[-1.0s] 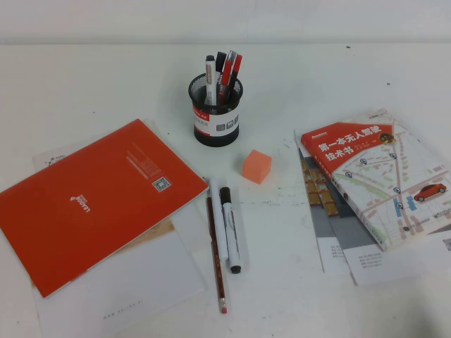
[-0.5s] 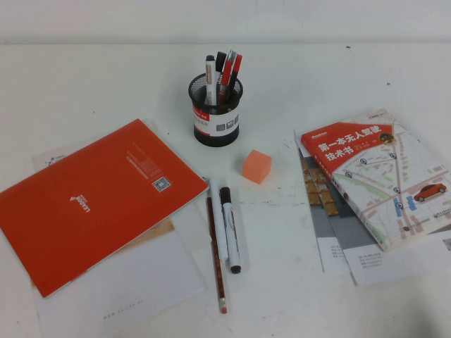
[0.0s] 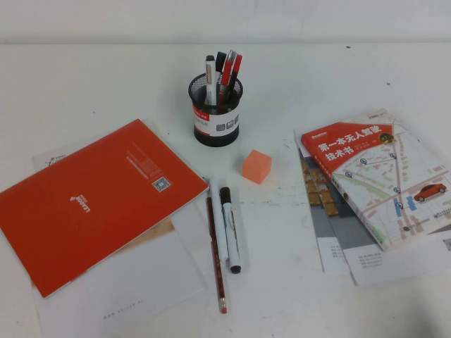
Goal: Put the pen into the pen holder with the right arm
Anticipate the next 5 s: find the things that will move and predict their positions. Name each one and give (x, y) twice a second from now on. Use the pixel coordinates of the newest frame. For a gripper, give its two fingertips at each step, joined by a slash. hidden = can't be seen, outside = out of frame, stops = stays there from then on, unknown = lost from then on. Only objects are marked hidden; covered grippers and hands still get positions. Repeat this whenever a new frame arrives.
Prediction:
white marker with black cap: (230, 230) (230, 230) (230, 230) (230, 230) (230, 230) (230, 230) (230, 230) (230, 230) (230, 230) (236, 229) (223, 161)
black robot gripper: outside outside outside outside (387, 263)/(408, 261) (342, 251)/(366, 248) (267, 233)/(295, 225) (230, 234)/(259, 225) (225, 232)/(250, 223) (231, 234)/(249, 227) (217, 163)/(231, 161)

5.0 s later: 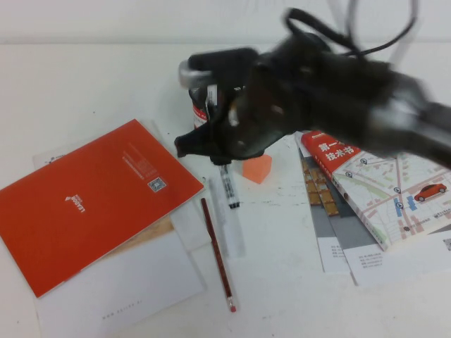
white marker with black cap: (223, 161) (237, 45) (222, 66) (207, 86) (201, 94) stops
black robot gripper: (217, 163)/(231, 161) (227, 56)/(236, 46) (217, 53)/(231, 44) (206, 49)/(226, 42) (281, 98)/(305, 134) (387, 164)/(413, 258) outside outside outside outside outside

